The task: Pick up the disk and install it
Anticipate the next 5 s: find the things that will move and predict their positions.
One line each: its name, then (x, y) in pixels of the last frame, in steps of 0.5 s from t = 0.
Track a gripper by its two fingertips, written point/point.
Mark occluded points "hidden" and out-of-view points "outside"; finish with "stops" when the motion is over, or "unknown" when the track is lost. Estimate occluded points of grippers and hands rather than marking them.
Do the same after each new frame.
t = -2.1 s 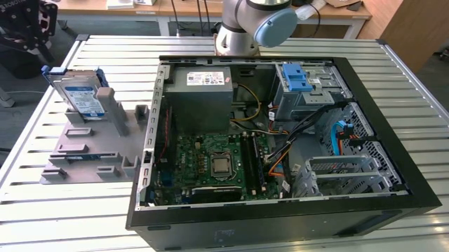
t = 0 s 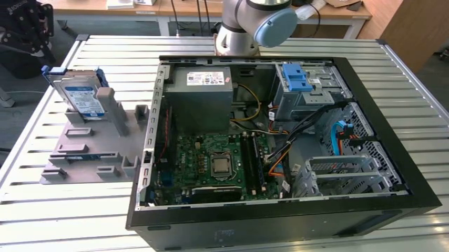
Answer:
gripper: (51, 65)/(51, 65) (51, 65)/(51, 65) (55, 61)/(47, 69) (57, 58)/(44, 72) (59, 59)/(42, 76) (61, 61)/(45, 78) (62, 63)/(48, 80) (63, 64)/(49, 81) (64, 65)/(50, 82) stops

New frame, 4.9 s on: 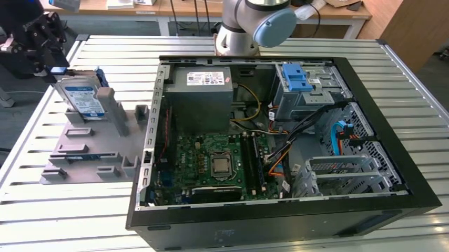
gripper: (65, 68)/(52, 84) (65, 70)/(53, 84) (66, 70)/(54, 84) (66, 71)/(55, 85) (67, 72)/(56, 86) (68, 73)/(57, 87) (68, 75)/(58, 89) (68, 76)/(58, 90) stops

